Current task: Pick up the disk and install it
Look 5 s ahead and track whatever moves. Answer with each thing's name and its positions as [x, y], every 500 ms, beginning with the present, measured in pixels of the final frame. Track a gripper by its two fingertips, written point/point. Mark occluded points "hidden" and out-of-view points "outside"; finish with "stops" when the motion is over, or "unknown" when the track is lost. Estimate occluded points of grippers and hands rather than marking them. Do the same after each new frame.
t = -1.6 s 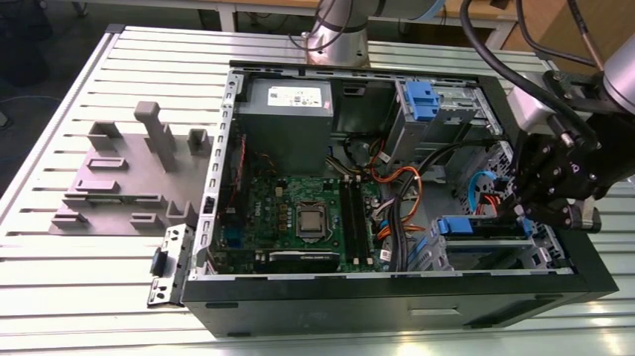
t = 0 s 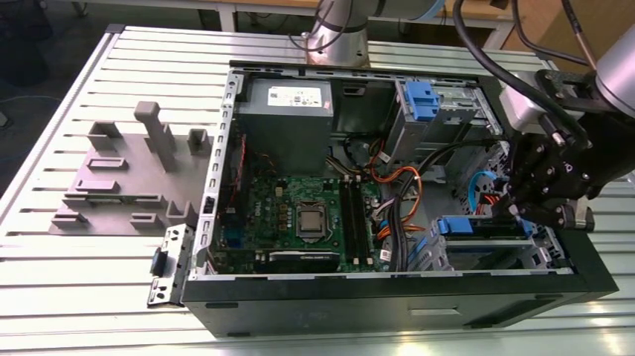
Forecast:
gripper: [501, 214]/[501, 215] [497, 214]/[497, 215] [496, 214]/[496, 215] [496, 214]/[496, 215] [497, 212]/[497, 213] [500, 209]/[500, 209] [501, 202]/[501, 202] [496, 189]/[496, 190] [498, 182]/[498, 182] [500, 176]/[500, 176] [500, 172]/[500, 172]

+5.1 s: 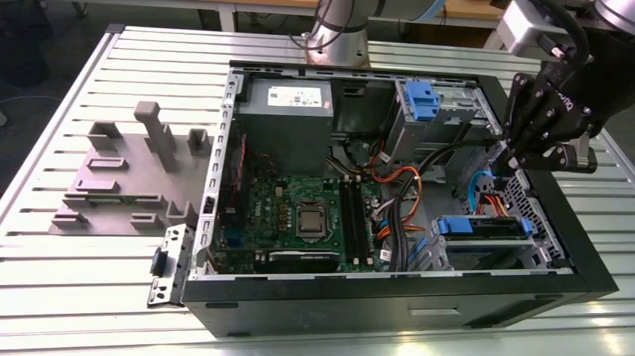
gripper: [500, 172]/[500, 172] [500, 175]/[501, 176] [498, 173]/[502, 183] [496, 175]/[500, 184] [494, 178]/[498, 188] [492, 184]/[496, 193] [491, 190]/[493, 194] [491, 191]/[493, 195] [490, 190]/[494, 198] [491, 193]/[493, 197] [492, 195]/[494, 199]

